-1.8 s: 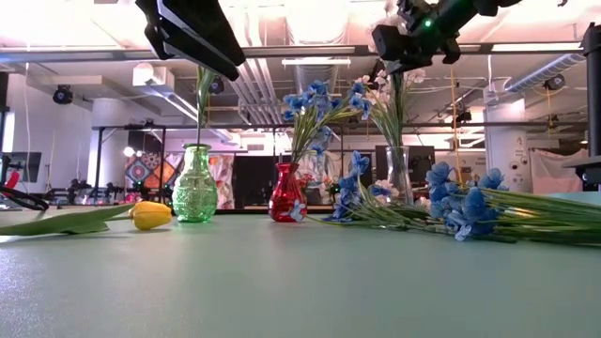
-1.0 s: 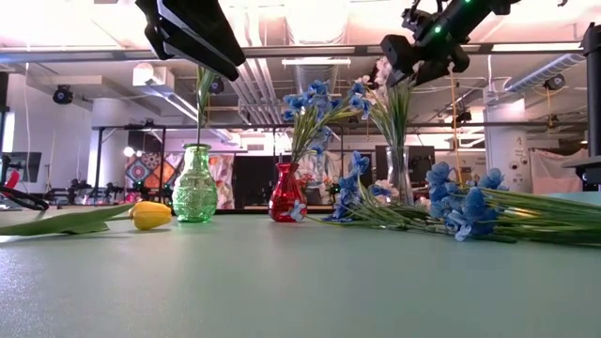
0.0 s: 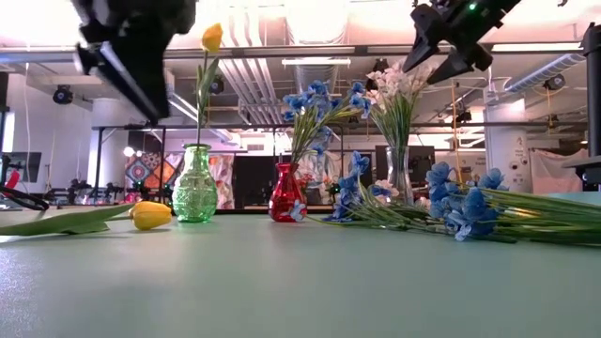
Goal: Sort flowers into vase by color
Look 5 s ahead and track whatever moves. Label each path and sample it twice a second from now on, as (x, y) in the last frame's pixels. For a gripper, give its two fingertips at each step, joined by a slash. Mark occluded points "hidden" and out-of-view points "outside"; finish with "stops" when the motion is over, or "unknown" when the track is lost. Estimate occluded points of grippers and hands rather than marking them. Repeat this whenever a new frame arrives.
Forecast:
yellow tulip: (73, 222) (73, 222) (73, 222) (73, 223) (75, 224) (105, 178) (86, 15) (154, 14) (178, 14) (176, 16) (180, 25)
robot's left gripper: (156, 120)/(165, 116) (96, 147)/(112, 149) (55, 189)/(63, 203) (45, 232)/(52, 240) (46, 234)/(47, 234) (77, 179)/(77, 179) outside outside outside outside outside
robot's right gripper: (407, 68)/(429, 78) (422, 69)/(445, 81) (423, 67)/(444, 80) (422, 63)/(442, 77) (422, 61)/(441, 76) (423, 54)/(439, 71) (423, 47)/(438, 67) (423, 47)/(437, 67) stops

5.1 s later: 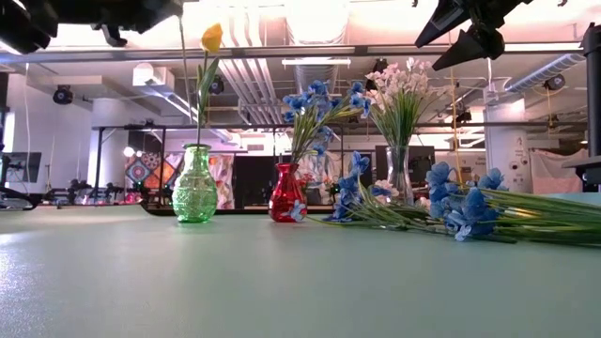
yellow tulip: (182, 28) (192, 54) (196, 64) (201, 77) (211, 99) (217, 113) stops
robot's left gripper: (181, 8)/(181, 8) (194, 31)/(194, 31) (202, 43)/(202, 43) (201, 50)/(205, 48) (197, 58)/(210, 50) (198, 34)/(208, 24) (170, 35)/(178, 21) (166, 19)/outside (174, 15)/outside (180, 34)/(179, 8) (181, 34)/(180, 7)
robot's right gripper: (419, 44)/(435, 65) (419, 44)/(435, 65) (419, 44)/(435, 65) (419, 45)/(435, 65) (419, 44)/(434, 65) (424, 38)/(436, 67) (432, 60)/(445, 97) (474, 71)/(487, 108) (535, 45)/(549, 93) (592, 51)/outside outside

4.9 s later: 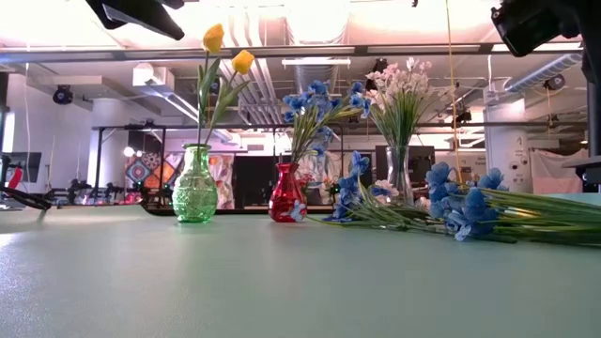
robot's left gripper: (181, 34)/(180, 7) (182, 32)/(181, 6) (187, 30)/(188, 5) (188, 29)/(189, 3) (188, 29)/(190, 3) (188, 29)/(190, 2) (188, 28)/(190, 2) (189, 28)/(190, 2) (189, 28)/(190, 2) (189, 28)/(191, 2) (191, 24)/outside
robot's right gripper: outside (591, 105)/outside (577, 113)/(594, 142) (558, 121)/(577, 153) (573, 176)/(585, 189) (579, 195)/(584, 201) (573, 194)/(569, 200) (572, 194)/(568, 200) (591, 196)/(595, 202) (594, 227)/(590, 224) outside/(597, 227)

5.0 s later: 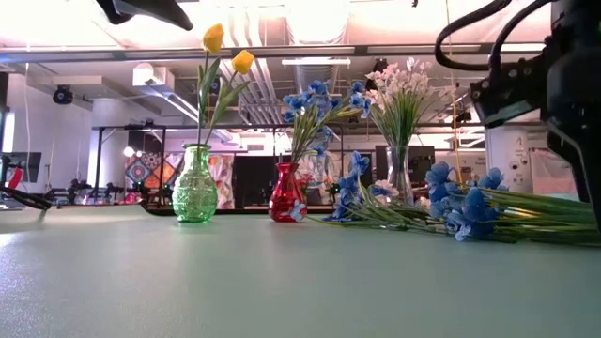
blue flower bunch: (530, 214) (527, 215) (526, 137) hidden (325, 17) (309, 32) (298, 60) (297, 79) (298, 91) (304, 110) (305, 110)
robot's left gripper: (191, 24)/outside (196, 19)/outside (201, 13)/outside (220, 32)/(228, 3) (235, 42)/(245, 11) (225, 51)/(232, 27) (203, 70)/(208, 56) (204, 69)/(210, 57) (206, 68)/(212, 56) stops
robot's right gripper: outside/(597, 227) (593, 236)/(590, 234) (582, 146)/(582, 147) outside outside (312, 9)/(313, 10) (303, 58)/(304, 59) (301, 70)/(303, 71) (296, 82)/(303, 84) (299, 92)/(314, 96) (312, 83)/(331, 92)

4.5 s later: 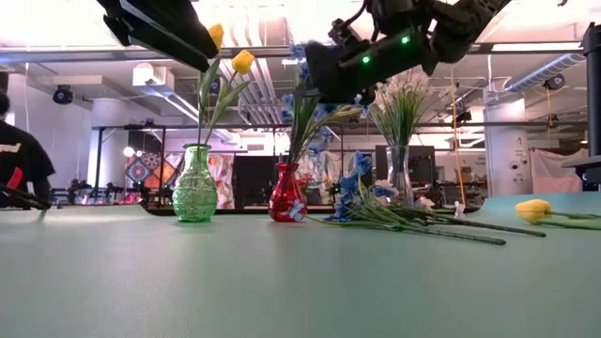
yellow tulip: (576, 218) (576, 218) (576, 218) (576, 218) (576, 218) (576, 218) (576, 220) (566, 217) (500, 104) (452, 78) (404, 52)
robot's left gripper: (207, 67)/(215, 55) (207, 67)/(215, 55) (213, 63)/(223, 46) (214, 62)/(224, 45) (216, 59)/(226, 41) (216, 59)/(227, 41) (217, 59)/(227, 40) (217, 59)/(228, 41) (226, 31)/(231, 5) outside outside
robot's right gripper: (299, 92)/(314, 96) (312, 83)/(331, 92) (335, 63)/(351, 79) (377, 59)/(388, 89) (489, 128)/(508, 141) (549, 187)/(577, 180) (578, 231)/outside (579, 222)/(580, 222) (482, 106)/(482, 107) outside outside

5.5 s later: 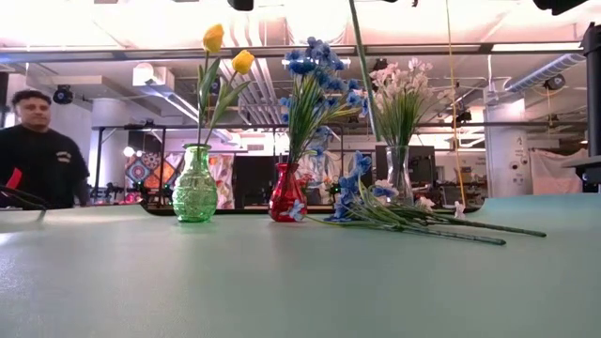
yellow tulip: (356, 26) (317, 21) (278, 16) (227, 11) (182, 12) (174, 21) (183, 49) (190, 71) (196, 81) (207, 104) (209, 110)
robot's left gripper: outside outside outside outside outside outside (188, 28)/(188, 28) (195, 55)/(195, 55) (201, 65)/(203, 64) (194, 67)/(207, 55) (170, 71)/(182, 52)

